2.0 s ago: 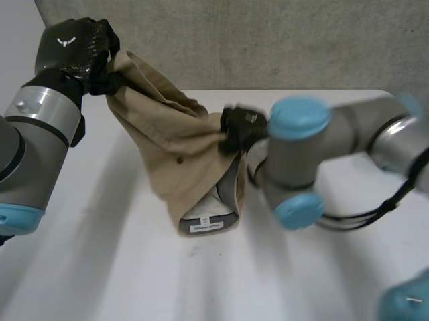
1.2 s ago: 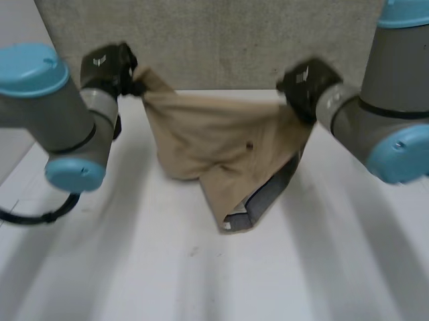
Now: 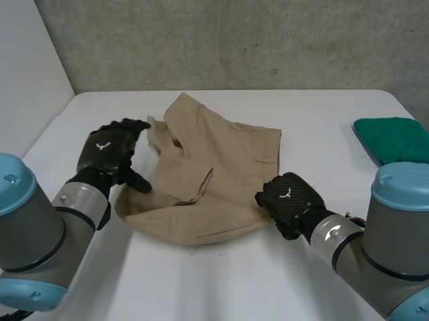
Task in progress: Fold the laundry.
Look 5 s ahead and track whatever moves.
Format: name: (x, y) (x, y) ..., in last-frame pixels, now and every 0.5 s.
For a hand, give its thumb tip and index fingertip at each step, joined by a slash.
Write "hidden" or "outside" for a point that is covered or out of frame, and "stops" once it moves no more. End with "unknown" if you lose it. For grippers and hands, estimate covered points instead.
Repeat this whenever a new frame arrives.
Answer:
khaki shorts: (206, 179) (213, 176) (213, 174) (213, 172) (213, 170) (217, 172) (220, 174) (224, 177) (231, 162) (225, 62) (227, 169)
left robot hand: (148, 189)/(149, 125) (163, 226)/(193, 183) (144, 210)/(166, 171) (126, 195)/(139, 158) (107, 179)/(113, 146) (119, 180)/(127, 148) (132, 181)/(142, 151) (144, 177)/(156, 149) (154, 142)/(161, 116) (147, 57)/(151, 20) (159, 218)/(166, 199)
right robot hand: (276, 217)/(258, 199) (281, 214)/(267, 191) (298, 198)/(278, 173) (314, 182)/(290, 155) (331, 166)/(302, 136) (326, 163)/(298, 132) (321, 160)/(294, 127) (314, 156)/(291, 125) (304, 135)/(287, 110) (298, 45)/(284, 11) (297, 199)/(281, 181)

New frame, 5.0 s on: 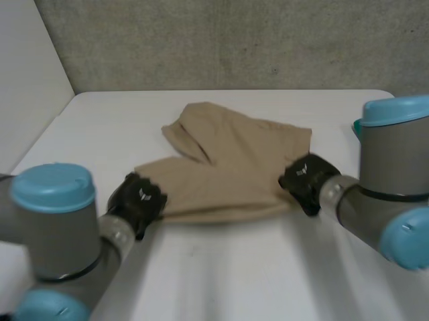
khaki shorts: (227, 169) (225, 233) (225, 233) (224, 231) (222, 229) (221, 228) (220, 228) (218, 226) stops
left robot hand: (159, 218)/(166, 199) (144, 221)/(166, 187) (158, 202)/(175, 173) (157, 193)/(171, 166) (150, 197)/(164, 164) (157, 193)/(172, 159) (151, 191)/(163, 162) (147, 209)/(159, 175) (144, 236)/(157, 197) (145, 281)/(160, 255) (151, 310)/(165, 290)
right robot hand: (297, 199)/(281, 181) (315, 266)/(300, 250) (312, 266)/(297, 250) (310, 266)/(295, 248) (310, 265)/(295, 247) (310, 265)/(295, 247) (310, 265)/(295, 247) (310, 257)/(295, 239) (311, 249)/(295, 230) (313, 245)/(298, 226) (315, 243)/(300, 223)

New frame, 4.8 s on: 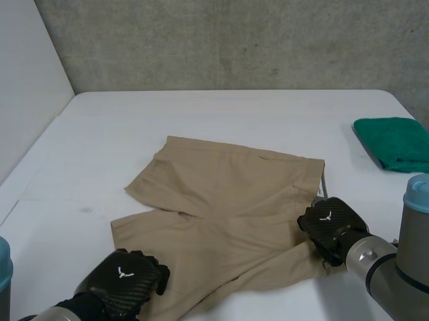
khaki shorts: (217, 223) (217, 224) (226, 205) (236, 185) (240, 177) (238, 176) (240, 179) (249, 188) (243, 191) (237, 193) (228, 194)
left robot hand: (146, 308)/(162, 289) (160, 314)/(171, 291) (168, 237)/(180, 201) (177, 161)/(190, 112) (177, 148)/(187, 88) (174, 177)/(184, 115) (170, 175)/(180, 111) (168, 173)/(177, 107) (199, 190)/(207, 128) (230, 207)/(237, 150) (206, 212)/(219, 158)
right robot hand: (315, 243)/(300, 223) (315, 243)/(300, 223) (320, 196)/(306, 162) (324, 149)/(312, 101) (323, 168)/(311, 115) (326, 206)/(318, 169) (311, 183)/(301, 156) (273, 155)/(252, 125) (280, 169)/(263, 128) (286, 183)/(273, 132) (249, 205)/(235, 153)

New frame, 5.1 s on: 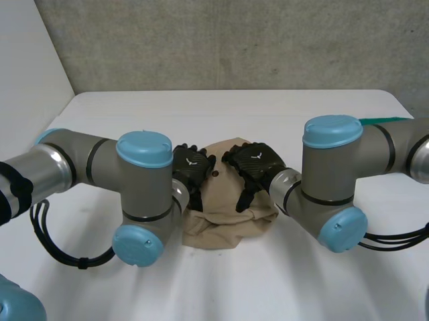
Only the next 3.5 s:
khaki shorts: (226, 195) (223, 196) (223, 196) (221, 188) (220, 181) (255, 164) (332, 110) (365, 57)
left robot hand: (198, 213)/(213, 159) (199, 216)/(216, 167) (200, 152)/(227, 78) (202, 163)/(235, 88) (204, 174)/(243, 98) (205, 180)/(247, 104) stops
right robot hand: (240, 209)/(225, 159) (248, 214)/(233, 167) (282, 167)/(269, 100) (261, 178)/(248, 124) (240, 189)/(227, 149) (265, 177)/(253, 147) (348, 111)/(341, 83) (389, 55)/(385, 24)

